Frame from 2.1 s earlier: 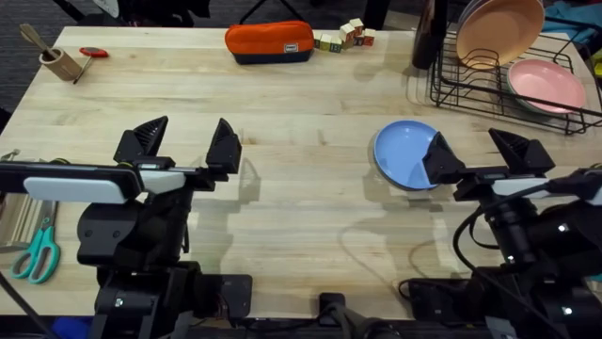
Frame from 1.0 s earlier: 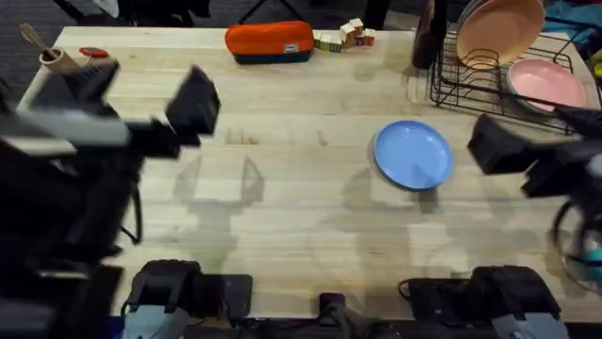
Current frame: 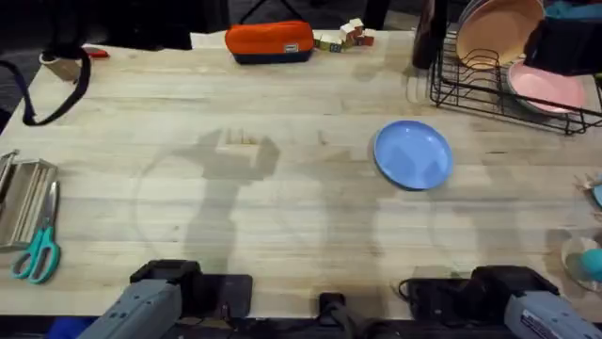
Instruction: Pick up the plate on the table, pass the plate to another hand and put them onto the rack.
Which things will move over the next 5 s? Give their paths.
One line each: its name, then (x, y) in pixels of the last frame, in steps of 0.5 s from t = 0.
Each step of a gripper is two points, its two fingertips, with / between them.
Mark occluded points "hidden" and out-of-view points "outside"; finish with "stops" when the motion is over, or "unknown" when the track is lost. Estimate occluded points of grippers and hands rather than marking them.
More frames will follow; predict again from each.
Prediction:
robot's left gripper: (144, 2)/(212, 6) (190, 13)/(249, 11) (284, 48)/(333, 56) (326, 78)/(371, 89) (337, 91)/(384, 96) (342, 93)/(393, 94) (348, 117)/(394, 120) (350, 134)/(392, 137) (350, 139)/(389, 143) (363, 141)/(376, 142) (372, 138)/(372, 138)

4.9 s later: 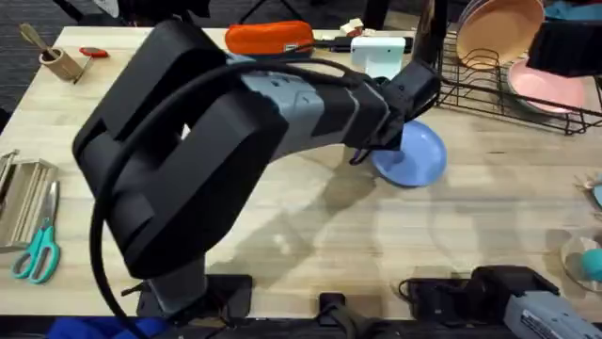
blue plate: (408, 153) (393, 140) (373, 112) (364, 87) (355, 36) (360, 37) (365, 39) stops
robot's left gripper: (372, 138)/(373, 138) (358, 126)/(358, 126) (354, 81)/(354, 81) (344, 50)/(344, 50) outside (316, 0)/outside (326, 2)/(326, 2) stops
robot's right gripper: (544, 33)/outside (544, 33)/outside (544, 33)/outside (542, 37)/outside (487, 58)/(552, 57) (436, 53)/(479, 66) (439, 14)/(476, 42) (440, 10)/(476, 40) (413, 30)/(448, 57) (398, 49)/(421, 66) (409, 49)/(409, 49)

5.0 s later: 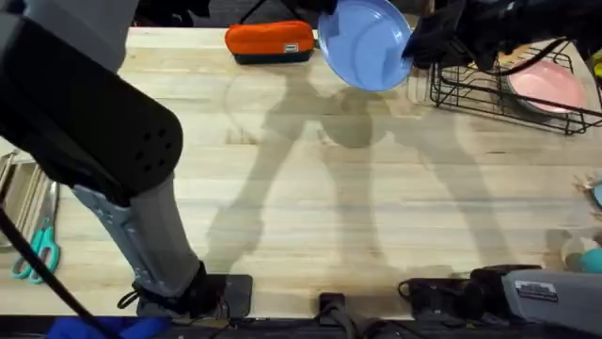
blue plate: (366, 43) (365, 42) (364, 54) (389, 53) (432, 42) (479, 36) (528, 31) (562, 26) (541, 16) (524, 3) (508, 10)
robot's left gripper: (328, 6)/(328, 6) (327, 6)/(327, 5) (307, 15)/outside (290, 12)/outside outside outside stops
robot's right gripper: (409, 49)/(409, 49) (408, 49)/(408, 49) (409, 50)/(409, 50) (416, 49)/(416, 49) (475, 18)/(475, 18) outside outside outside outside outside outside

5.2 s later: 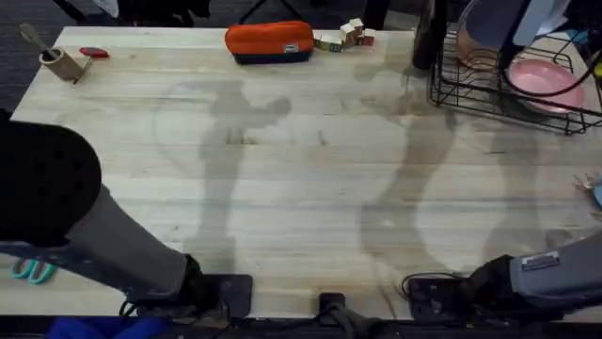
blue plate: (502, 13) (496, 21) (495, 17) (493, 26) (496, 11) (497, 16) (515, 4) (532, 1) (524, 8) (515, 19) (509, 22)

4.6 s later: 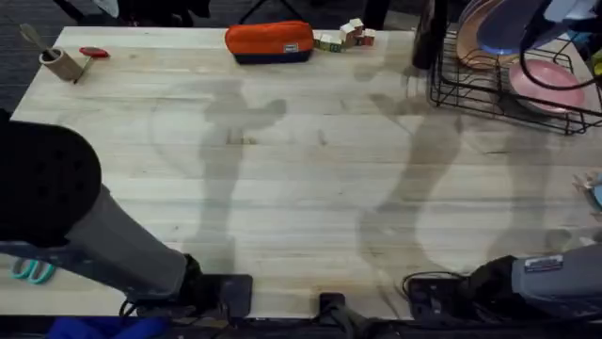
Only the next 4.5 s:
blue plate: (513, 22) (508, 22) (504, 23) (499, 30) (495, 38) stops
robot's right gripper: outside outside outside outside (527, 7)/(527, 7) (523, 12)/outside (530, 3)/outside outside (544, 9)/outside outside

